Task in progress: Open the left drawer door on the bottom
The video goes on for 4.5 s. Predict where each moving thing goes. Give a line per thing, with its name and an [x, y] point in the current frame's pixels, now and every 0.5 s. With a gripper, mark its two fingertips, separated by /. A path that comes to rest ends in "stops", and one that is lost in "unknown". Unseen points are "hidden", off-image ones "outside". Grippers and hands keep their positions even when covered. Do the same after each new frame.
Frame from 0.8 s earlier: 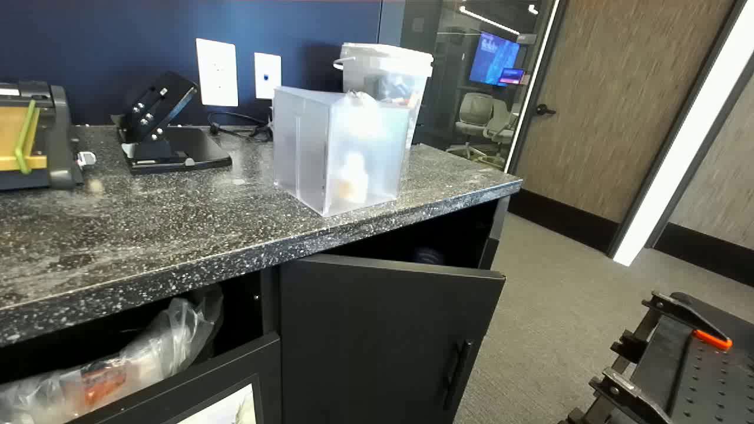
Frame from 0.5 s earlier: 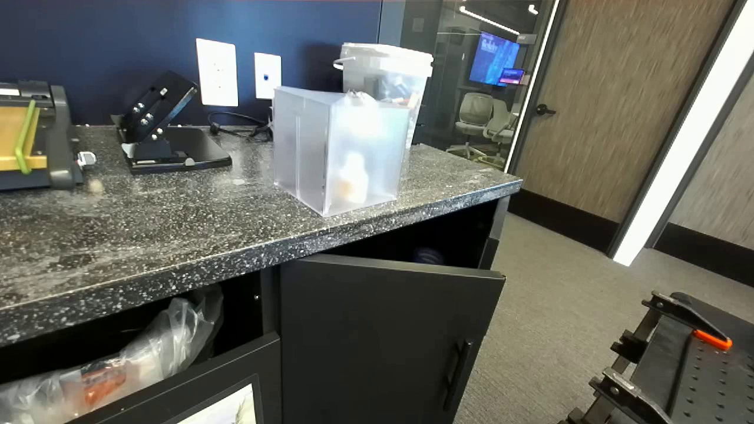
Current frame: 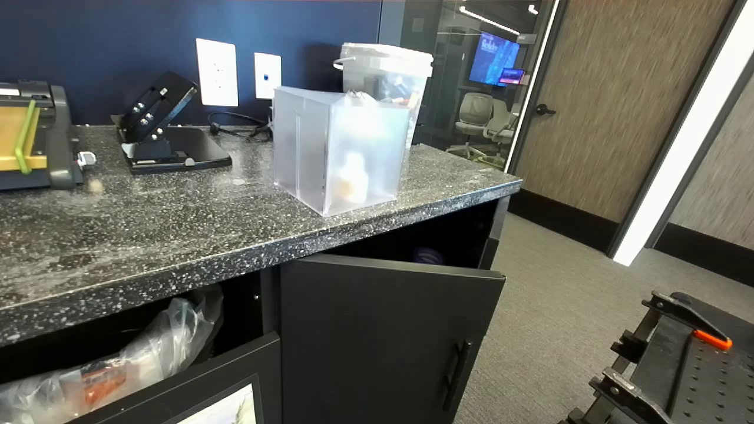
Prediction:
black cabinet door: [382, 346] [382, 346] [382, 346] [382, 346] [382, 346] [382, 346] [383, 353] [374, 363] [345, 372] [364, 372]
robot gripper: outside [668, 6]/[718, 1] [551, 82]/[598, 71] [493, 171]/[535, 154] [456, 229]/[493, 208] [426, 266]/[453, 243] [418, 293]/[437, 268] [410, 319]/[425, 292] [379, 345]/[392, 314] [384, 331]/[396, 303]

